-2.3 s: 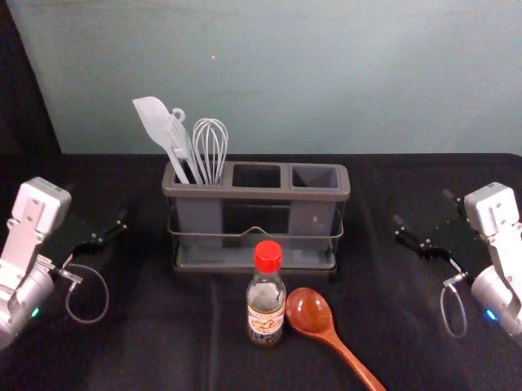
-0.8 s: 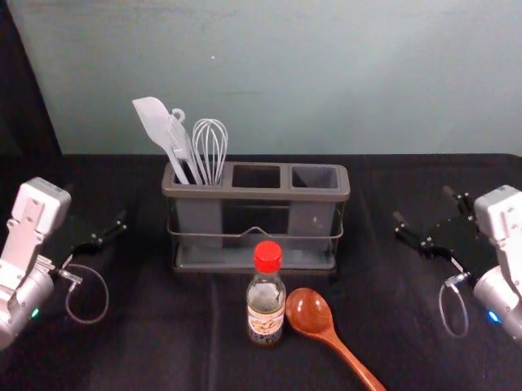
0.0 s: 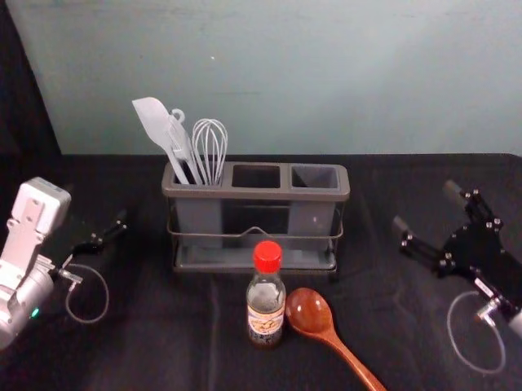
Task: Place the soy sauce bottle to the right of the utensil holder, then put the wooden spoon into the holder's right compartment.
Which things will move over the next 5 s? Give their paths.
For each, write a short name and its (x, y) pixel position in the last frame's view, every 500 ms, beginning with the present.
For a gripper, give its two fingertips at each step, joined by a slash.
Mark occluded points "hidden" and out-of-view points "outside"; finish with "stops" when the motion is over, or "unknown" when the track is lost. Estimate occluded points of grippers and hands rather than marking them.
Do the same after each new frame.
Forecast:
soy sauce bottle with red cap: (266, 296) (266, 296) (266, 296) (266, 296) (266, 296) (266, 296) (263, 296) (326, 278) (390, 261) (401, 232) (389, 213)
robot's right gripper: (394, 221)/(443, 185) (324, 277)/(354, 229) (265, 301)/(288, 249) (247, 287)/(271, 237) (247, 285)/(270, 237) (252, 272)/(264, 247) (254, 269)/(263, 250) (301, 249)/(313, 230) (399, 226)/(412, 212) (411, 199)/(424, 188) (383, 172)/(397, 162)

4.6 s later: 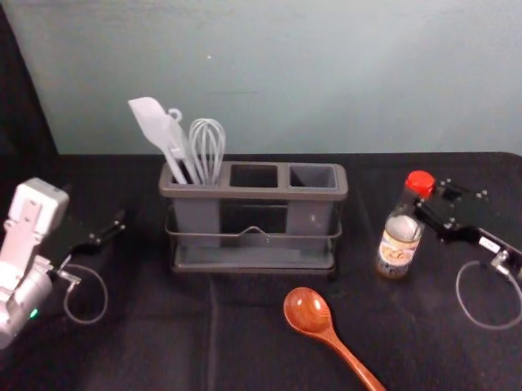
soy sauce bottle with red cap: (404, 226) (385, 209) (377, 200) (369, 202) (367, 206) stops
robot's right gripper: (407, 191)/(420, 180) (380, 172)/(393, 162) (373, 165)/(386, 156) (363, 168)/(376, 158) (362, 172)/(375, 162) (363, 173)/(376, 163) (359, 176)/(379, 160) (353, 182)/(387, 156) (361, 174)/(397, 148) (385, 161)/(427, 134) (382, 189)/(426, 156)

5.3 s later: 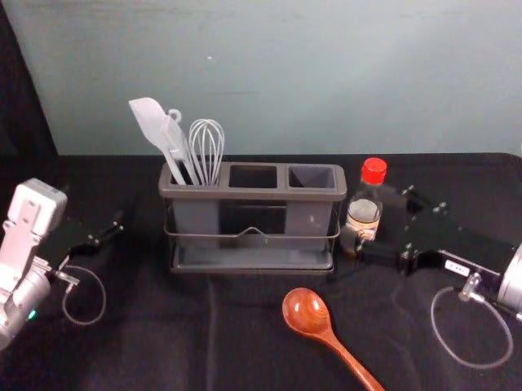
robot's right gripper: (345, 236)/(381, 194) (327, 297)/(358, 261) (303, 335)/(331, 294) (299, 338)/(327, 298) (300, 332)/(328, 293) (293, 329)/(321, 291) (288, 328)/(316, 291) (283, 332)/(310, 293) (285, 333)/(312, 295) (284, 330)/(311, 293) (281, 329)/(309, 291)

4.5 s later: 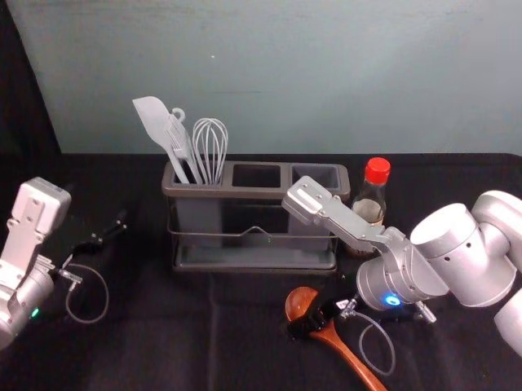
wooden spoon: (330, 336) (330, 336) (330, 336) (330, 336) (331, 334) (333, 318) (329, 284) (321, 247) (316, 200) (315, 132) (313, 85)
robot's right gripper: (284, 330)/(311, 293) (281, 329)/(309, 291) (283, 329)/(310, 291) (284, 327)/(308, 294) (284, 326)/(307, 294) (287, 294)/(312, 262) (283, 260)/(311, 223) (280, 224)/(311, 182) (281, 175)/(315, 130) (284, 86)/(324, 42) (286, 45)/(325, 7)

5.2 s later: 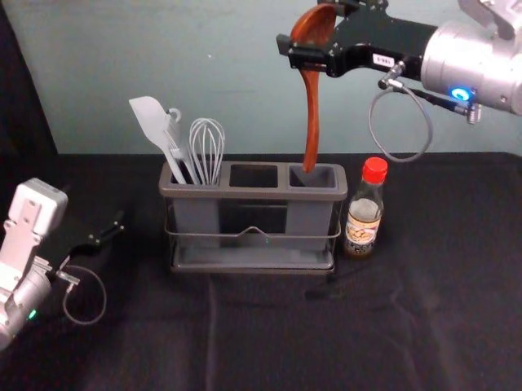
wooden spoon: (312, 79) (311, 82) (313, 99) (314, 119) (309, 151) (307, 171) (306, 177) (305, 184) (311, 183) (319, 182) (324, 180)
robot's right gripper: (284, 42)/(321, 6) (283, 47)/(318, 13) (287, 60)/(321, 27) (286, 88)/(318, 54) (285, 124)/(315, 89) (284, 145)/(314, 112) (286, 157)/(315, 124) (286, 158)/(315, 126) (284, 162)/(318, 123) (284, 162)/(318, 123) (290, 156)/(328, 113)

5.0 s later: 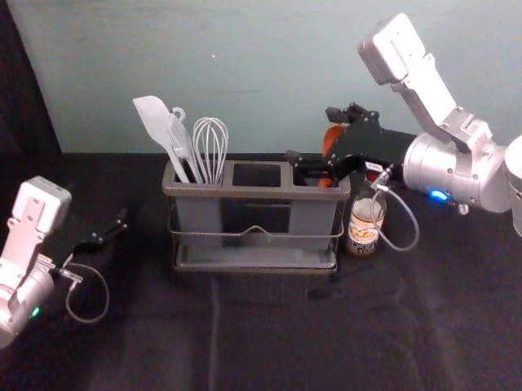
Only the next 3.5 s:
robot's right gripper: (290, 156)/(328, 113) (311, 148)/(356, 103) (333, 190)/(387, 149) (364, 240)/(425, 216) (378, 251)/(440, 238) (376, 255)/(437, 244) stops

